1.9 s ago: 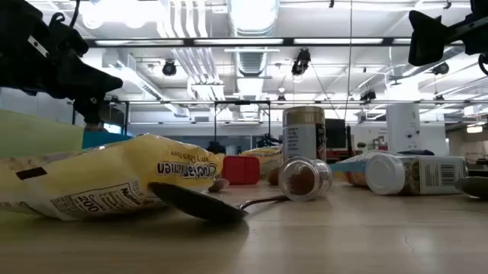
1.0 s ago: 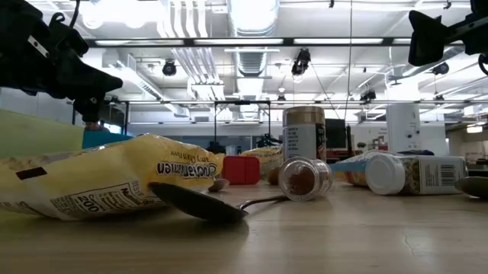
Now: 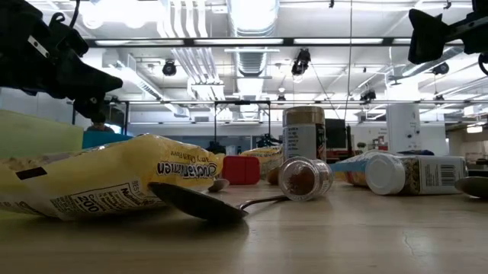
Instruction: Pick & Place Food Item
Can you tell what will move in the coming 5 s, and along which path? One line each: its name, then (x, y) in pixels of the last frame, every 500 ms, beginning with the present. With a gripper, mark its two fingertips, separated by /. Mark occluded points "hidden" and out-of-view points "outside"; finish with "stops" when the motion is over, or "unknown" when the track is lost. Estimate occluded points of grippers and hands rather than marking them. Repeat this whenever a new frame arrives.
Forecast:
blue and orange snack bag: (374, 168) (374, 168) (374, 168) (374, 168) (374, 168) (374, 168) (374, 168) (374, 168) (374, 168) (374, 168) (377, 140)
robot's left gripper: (120, 85)/(120, 85) (120, 85)/(120, 85) (124, 20)/(124, 19) (135, 16)/(135, 15) (150, 7)/(150, 6) (149, 8)/(149, 7) (148, 12)/(148, 11) stops
robot's right gripper: outside/(410, 13) outside/(385, 20) outside/(381, 34) outside/(379, 26) outside/(378, 29) (378, 52)/(402, 88) (385, 74)/(413, 105) (407, 129)/(442, 151) (403, 147)/(437, 177) (414, 161)/(428, 174) (418, 159)/(419, 159)

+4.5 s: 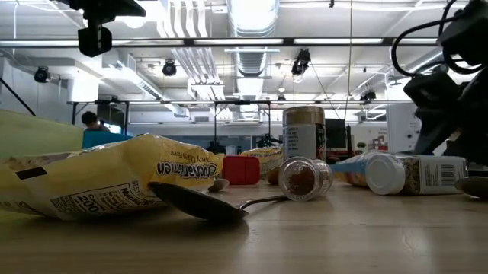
blue and orange snack bag: (374, 168) (377, 140) (380, 112) (373, 80) (321, 37) (281, 2) hidden hidden hidden hidden hidden
robot's left gripper: (146, 15)/(146, 14) (145, 13)/(145, 12) (147, 8)/(147, 7) outside (170, 10)/outside outside outside outside outside outside outside
robot's right gripper: (414, 161)/(428, 174) (418, 159)/(419, 159) (416, 120)/(416, 120) (391, 54)/(391, 55) outside outside outside outside outside outside outside

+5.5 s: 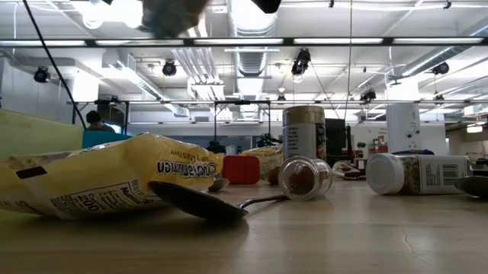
blue and orange snack bag: (174, 8) (124, 47) (74, 86) (32, 119) (18, 126) (11, 129) hidden hidden hidden hidden hidden
robot's left gripper: outside (136, 45)/(136, 45) (90, 90)/(90, 90) (58, 110)/(58, 110) (34, 113)/(34, 113) (22, 112)/(22, 112) (28, 124)/(28, 124) (30, 124)/(35, 127) (26, 120)/(41, 130) (41, 113)/(60, 122) (168, 84)/(184, 68)
robot's right gripper: outside outside outside/(275, 27) (280, 1)/(287, 26) (296, 16)/(301, 38) (300, 16)/(304, 38) (302, 15)/(306, 38) (302, 15)/(306, 38) (303, 16)/(307, 39) (306, 20)/(311, 42) (357, 42)/(354, 58)

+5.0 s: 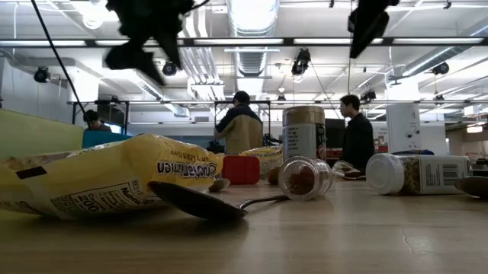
spice jar with white cap: (419, 174) (419, 174) (419, 174) (419, 174) (417, 174) (416, 174) (418, 173) (402, 113) (380, 43) hidden hidden
robot's left gripper: (168, 84)/(184, 68) (189, 73)/(203, 53) (192, 71)/(205, 50) (191, 71)/(205, 50) (192, 71)/(205, 50) (192, 71)/(205, 50) (192, 71)/(205, 52) (204, 59)/(214, 36) outside outside outside
robot's right gripper: (357, 42)/(354, 58) (417, 87)/(398, 98) (433, 121)/(401, 128) (437, 146)/(401, 146) (439, 161)/(402, 158) (449, 180)/(411, 175) (447, 178)/(419, 175) (431, 109)/(414, 120) (379, 13)/(375, 40) outside outside

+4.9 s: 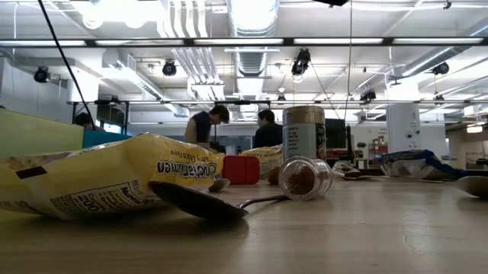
spice jar with white cap: hidden hidden hidden hidden hidden hidden (228, 17) (177, 75) (127, 114) (115, 138) hidden
robot's left gripper: outside outside outside outside outside outside outside (165, 73)/(176, 64) (116, 105)/(129, 104) (112, 126)/(125, 129) (107, 137)/(121, 139)
robot's right gripper: outside outside outside outside outside outside outside outside outside/(341, 8) outside/(349, 13) outside/(351, 10)

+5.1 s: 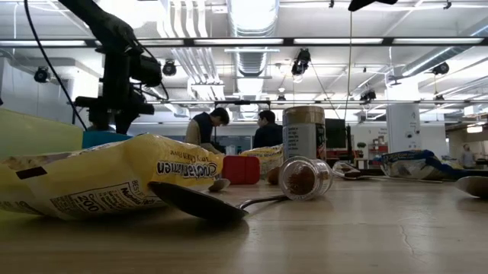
robot's left gripper: (103, 140)/(117, 143) (104, 140)/(119, 142) (102, 140)/(121, 142) (101, 133)/(124, 135) (148, 108)/(164, 99) (175, 90)/(189, 72) (174, 88)/(187, 70) (175, 79)/(184, 58) (175, 75)/(184, 52) stops
robot's right gripper: outside/(351, 10) outside/(351, 9) outside/(350, 9) outside/(351, 9) outside/(346, 17) (331, 43)/(319, 57) (307, 71)/(297, 83) (311, 110)/(302, 116) (305, 116)/(298, 123) (301, 120)/(297, 129) (310, 76)/(317, 99)

